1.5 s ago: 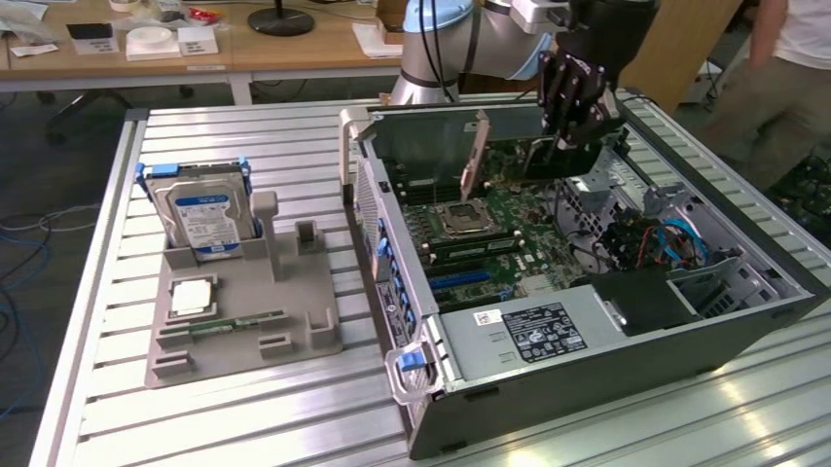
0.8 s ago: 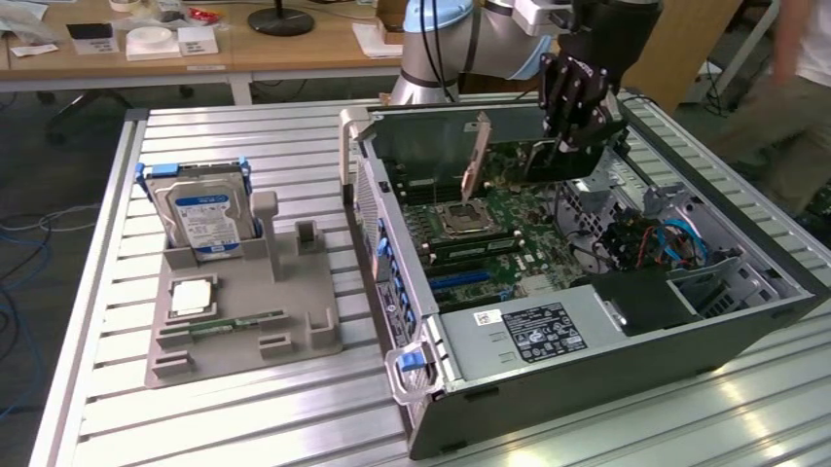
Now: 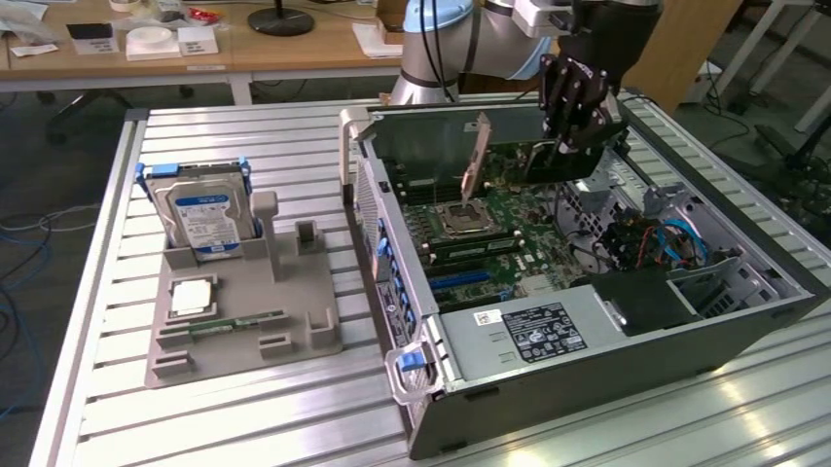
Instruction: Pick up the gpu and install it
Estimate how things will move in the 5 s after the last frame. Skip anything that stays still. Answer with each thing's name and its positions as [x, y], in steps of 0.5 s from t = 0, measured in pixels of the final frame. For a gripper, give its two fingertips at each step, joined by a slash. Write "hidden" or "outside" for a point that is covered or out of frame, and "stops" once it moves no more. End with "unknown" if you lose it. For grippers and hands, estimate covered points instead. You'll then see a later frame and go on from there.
graphics card: [535, 158] [534, 160] [533, 161] [532, 163] [530, 164] [527, 166] [525, 168] [523, 170] [523, 174] [522, 178] [517, 183]
gripper: [547, 155]/[554, 164] [548, 156]/[555, 166] [548, 156]/[555, 166] [546, 158]/[553, 167] [542, 160]/[548, 170] [540, 162]/[546, 172] [538, 163]/[545, 173] [535, 165]/[541, 175] [536, 170]/[543, 180] [537, 174]/[544, 184] [532, 176]/[538, 186]

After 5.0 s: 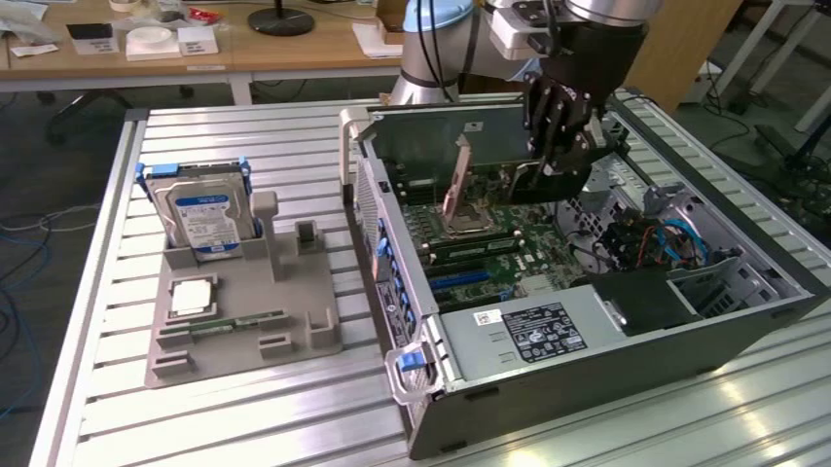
graphics card: [517, 183] [510, 186] [507, 188] [506, 189] [506, 189] [505, 188] [505, 189] stops
gripper: [532, 176]/[538, 186] [525, 180]/[531, 190] [524, 181]/[530, 191] [522, 185]/[528, 195] [521, 184]/[527, 195] [521, 183]/[527, 193] [520, 184]/[526, 195] [519, 188]/[525, 198] stops

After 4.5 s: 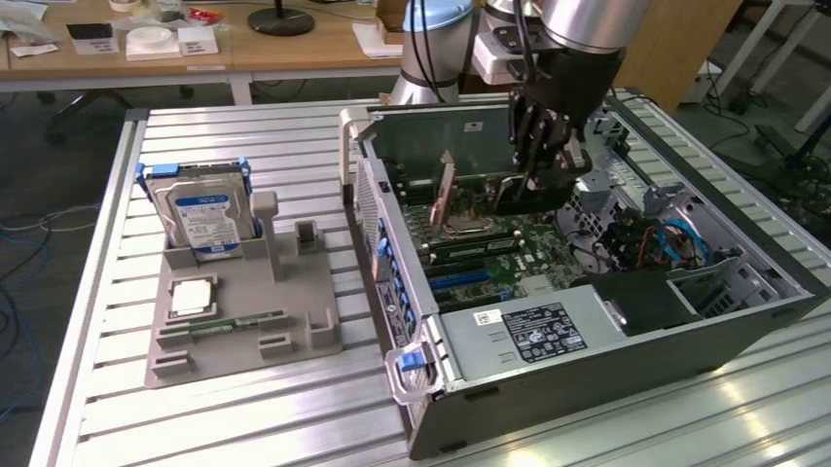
graphics card: [503, 193] [501, 194] [499, 196] [497, 200] [495, 205] [493, 209] [493, 210] [492, 213] [491, 215] stops
gripper: [518, 188]/[523, 199] [516, 189]/[521, 200] [515, 190]/[521, 201] [513, 195]/[519, 205] [511, 199]/[517, 210] [509, 202]/[515, 212] [508, 203]/[514, 214] [507, 206]/[512, 217] stops

